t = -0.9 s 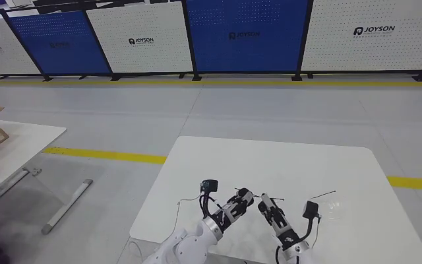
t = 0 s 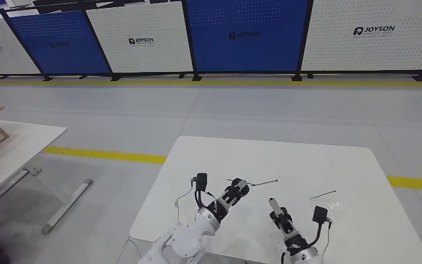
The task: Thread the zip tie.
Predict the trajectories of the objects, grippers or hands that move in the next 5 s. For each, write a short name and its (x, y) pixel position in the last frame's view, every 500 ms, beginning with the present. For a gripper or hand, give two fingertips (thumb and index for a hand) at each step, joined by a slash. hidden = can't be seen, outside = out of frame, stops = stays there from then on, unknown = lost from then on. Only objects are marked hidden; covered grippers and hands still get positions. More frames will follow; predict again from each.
black zip tie: (240, 182) (241, 183) (240, 181) (242, 181) (244, 182) (248, 183) (250, 186) (250, 187) stops
black zip tie: (264, 183) (266, 182) (263, 180) (265, 181) (267, 180) (271, 182) (274, 187) (274, 187) (275, 187) (273, 190) (271, 190)
hand on the left: (245, 182)/(245, 186) (246, 182)/(247, 186) (244, 180)/(245, 184) (246, 181)/(247, 185) (248, 182)/(249, 186) (251, 183)/(252, 187) (253, 187)/(254, 190) (254, 187)/(254, 191) (254, 188)/(255, 192) stops
hand on the right: (271, 199)/(282, 210) (264, 201)/(284, 208) (255, 207)/(282, 206) (257, 202)/(285, 203) (256, 197)/(283, 199) (253, 195)/(273, 196) (256, 193)/(271, 194) (257, 193)/(270, 193) (260, 193)/(270, 193) (263, 194)/(269, 194) (263, 194)/(267, 195)
robot's left gripper: (246, 179)/(246, 178) (248, 179)/(248, 178) (246, 177)/(246, 177) (248, 178)/(249, 178) (250, 178)/(250, 177) (253, 180)/(253, 179) (257, 184)/(257, 184) (255, 183)/(255, 183) (257, 185)/(257, 185) stops
robot's right gripper: (271, 199)/(275, 209) (263, 201)/(280, 206) (253, 207)/(278, 205) (256, 199)/(282, 200) (255, 197)/(282, 199) (252, 195)/(268, 195) (254, 193)/(269, 193) (255, 192)/(267, 192) (258, 192)/(268, 192) (261, 192)/(265, 192) (262, 193)/(262, 193)

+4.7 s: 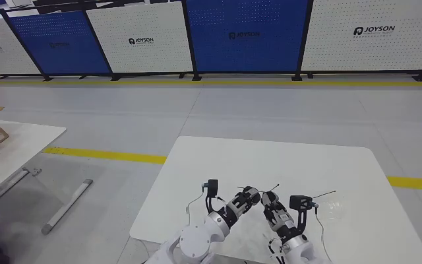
black zip tie: (253, 189) (252, 189) (252, 189) (251, 189) (251, 189) (251, 189) (250, 188) (247, 186) (246, 185) (242, 182) (236, 179)
black zip tie: (271, 190) (272, 190) (272, 190) (273, 190) (271, 189) (266, 189) (265, 191) (260, 190) (256, 192) (252, 190) (246, 187)
hand on the left: (256, 190)/(256, 193) (255, 190)/(255, 193) (255, 190)/(255, 193) (255, 189)/(255, 193) (255, 190)/(255, 193) (255, 190)/(255, 193) (255, 188)/(255, 192) (253, 186)/(253, 190) (252, 186)/(252, 190) (247, 182)/(248, 187) (240, 179)/(241, 183)
hand on the right: (264, 194)/(268, 195) (263, 194)/(267, 194) (261, 195)/(267, 194) (259, 195)/(266, 194) (261, 194)/(267, 194) (262, 194)/(266, 194) (260, 194)/(264, 194) (259, 196)/(263, 195) (258, 196)/(263, 195) (263, 195)/(275, 196) (278, 198)/(296, 200)
robot's left gripper: (257, 187)/(258, 186) (257, 185)/(257, 185) (256, 185)/(257, 185) (256, 186)/(257, 186) (257, 187)/(257, 187) (257, 186)/(257, 186) (258, 185)/(258, 185) (255, 182)/(255, 182) (253, 182)/(253, 182) (250, 181)/(250, 181) (237, 173)/(237, 173)
robot's right gripper: (263, 192)/(263, 192) (259, 193)/(261, 193) (257, 192)/(264, 192) (255, 193)/(265, 192) (260, 192)/(264, 192) (261, 192)/(261, 192) (259, 193)/(259, 193) (258, 194)/(258, 194) (257, 194)/(257, 194) (257, 193)/(258, 193) (291, 202)/(306, 202)

